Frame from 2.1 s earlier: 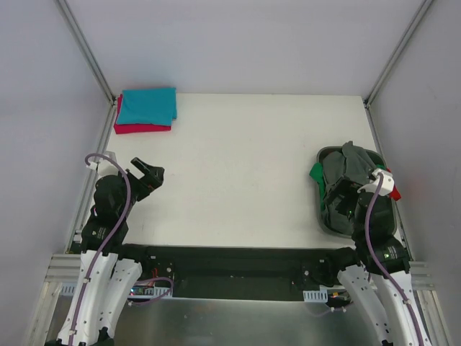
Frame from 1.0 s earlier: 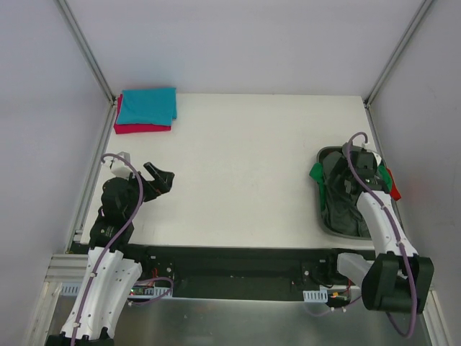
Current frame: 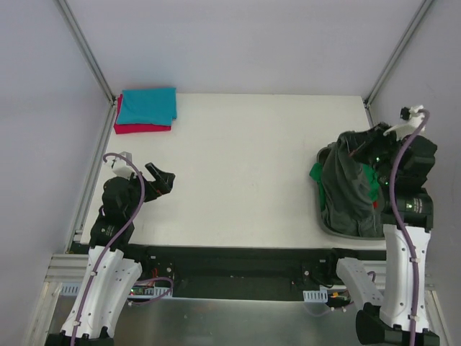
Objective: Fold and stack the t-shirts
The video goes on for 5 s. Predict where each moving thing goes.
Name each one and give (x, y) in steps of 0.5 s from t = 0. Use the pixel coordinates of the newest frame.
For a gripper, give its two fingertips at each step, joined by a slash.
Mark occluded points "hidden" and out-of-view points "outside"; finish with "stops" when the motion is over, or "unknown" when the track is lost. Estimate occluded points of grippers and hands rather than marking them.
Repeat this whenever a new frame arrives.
dark grey t-shirt: (348, 187) (290, 160) (229, 151) (243, 177) (243, 177) (230, 183) (215, 189) stops
robot's left gripper: (152, 181)/(173, 174) (153, 182)/(174, 175) (151, 182)/(172, 173) (158, 188)/(178, 176) (175, 166)/(185, 159) (184, 169)/(184, 168) (144, 190)/(144, 189) (143, 193)/(143, 193) (143, 194)/(144, 193) (144, 194)/(144, 194) (140, 184)/(140, 183)
robot's right gripper: (348, 134)/(348, 134) (288, 68)/(288, 68) (288, 136)/(288, 136) (281, 188)/(304, 190) (277, 199)/(298, 200) (286, 198)/(307, 201) (281, 211)/(305, 212) (281, 218)/(301, 218) (280, 216)/(294, 214) (273, 211)/(282, 209) (278, 200)/(278, 200)

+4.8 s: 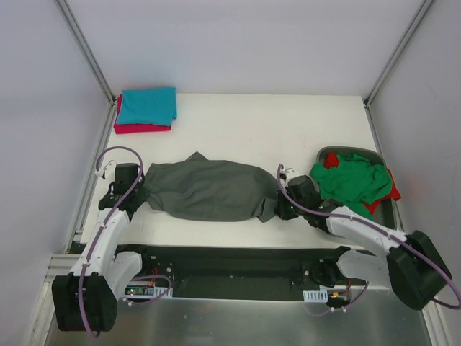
dark grey t-shirt: (212, 190) (210, 190) (203, 186) (214, 200) (220, 201) (221, 201) (221, 201) (221, 201) (218, 202) (212, 201) (214, 202)
robot's left gripper: (143, 193)/(144, 193) (128, 162)/(128, 161) (90, 144)/(90, 143) (133, 165)/(133, 164) (146, 180)/(147, 180) (146, 182)/(147, 181) (147, 186)/(148, 186) (147, 186)/(148, 185) (146, 183)/(146, 182) (140, 164)/(140, 163) (144, 168)/(144, 168)
robot's right gripper: (275, 211)/(276, 210) (290, 193)/(290, 193) (327, 181)/(327, 181) (298, 179)/(298, 179) (280, 162)/(294, 161) (272, 198)/(293, 198) (262, 211)/(280, 215) (269, 208)/(272, 209) (281, 207)/(281, 207) (303, 187)/(303, 187) (300, 180)/(300, 180)

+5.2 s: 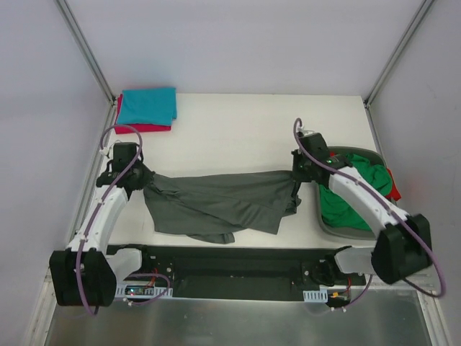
dark grey t-shirt: (219, 203) (219, 203) (219, 203) (219, 203) (219, 203) (217, 204) (207, 187) (209, 193) (220, 219) (226, 200) (226, 195)
robot's left gripper: (150, 177)/(151, 176) (154, 182)/(155, 181) (155, 183)/(156, 183) (155, 183)/(155, 182) (155, 182)/(155, 182) (154, 181)/(155, 181) (135, 146)/(136, 146) (56, 142)/(57, 142) (85, 127)/(86, 127) (158, 146)/(177, 133) (168, 153)/(189, 142)
robot's right gripper: (293, 177)/(293, 177) (275, 183)/(294, 183) (272, 209)/(288, 210) (268, 205)/(280, 207) (268, 207)/(279, 210) (277, 209)/(277, 209) (300, 171)/(300, 171) (372, 177)/(372, 177) (369, 151)/(369, 151) (302, 150)/(315, 151) (283, 151)/(306, 150)

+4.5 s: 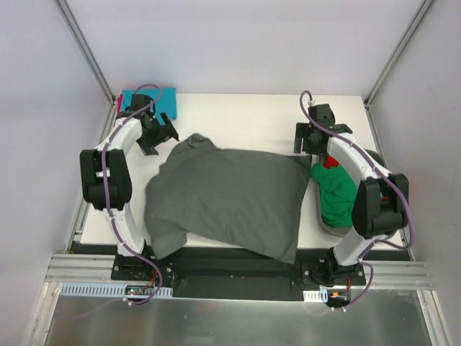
dark grey t-shirt: (226, 198) (226, 194) (226, 191) (226, 187) (226, 182) stops
robot's left gripper: (159, 151)/(178, 138) (169, 157)/(190, 147) (168, 194)/(189, 184) (158, 204)/(179, 191) (160, 202)/(180, 189) (163, 197)/(185, 185) (166, 246)/(186, 235) (172, 253)/(178, 249) (185, 239)/(185, 239) (186, 236)/(187, 236) (186, 235)/(187, 235)
robot's right gripper: (298, 151)/(318, 152) (281, 156)/(303, 155) (272, 199)/(294, 197) (271, 195)/(292, 194) (276, 178)/(297, 181) (275, 178)/(297, 178) (280, 192)/(303, 192) (280, 192)/(302, 192) (287, 201)/(309, 203) (289, 222)/(307, 227) (300, 225)/(306, 227)

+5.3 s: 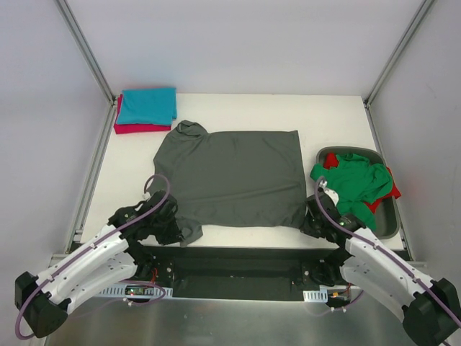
robot's left gripper: (183, 239)/(183, 238) (174, 250)/(174, 249) (174, 250)/(174, 250) (173, 250)/(174, 250) (173, 250)/(174, 250) (172, 249)/(173, 249) (169, 243)/(169, 242) (166, 240)/(167, 239) (168, 225)/(169, 225) (172, 190)/(172, 190) (175, 175)/(175, 174)
robot's right gripper: (302, 228)/(302, 228) (302, 240)/(302, 240) (303, 239)/(309, 240) (303, 223)/(311, 225) (301, 224)/(307, 226) (303, 226)/(308, 228) (307, 233)/(307, 233) (305, 240)/(305, 240) (307, 231)/(307, 231) (311, 210)/(311, 210) (308, 198)/(308, 198)

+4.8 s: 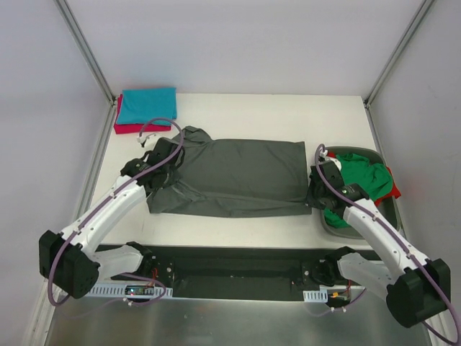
dark grey t-shirt: (230, 177) (232, 176) (233, 175) (233, 174) (233, 174) (233, 174) (232, 182) (230, 193) (228, 196) stops
robot's left gripper: (172, 178)/(173, 178) (175, 169)/(176, 169) (191, 164)/(193, 164) (182, 156)/(185, 156) (167, 167)/(192, 162) (175, 187)/(197, 177) (172, 192)/(192, 180) (168, 210)/(187, 197) (172, 212)/(191, 199) (184, 215)/(205, 204) (192, 204)/(213, 193)
robot's right gripper: (309, 201)/(309, 201) (307, 194)/(307, 194) (306, 192)/(306, 192) (304, 185)/(307, 186) (284, 184)/(307, 188) (266, 194)/(287, 195) (273, 191)/(295, 193) (278, 209)/(300, 213) (282, 210)/(304, 212) stops

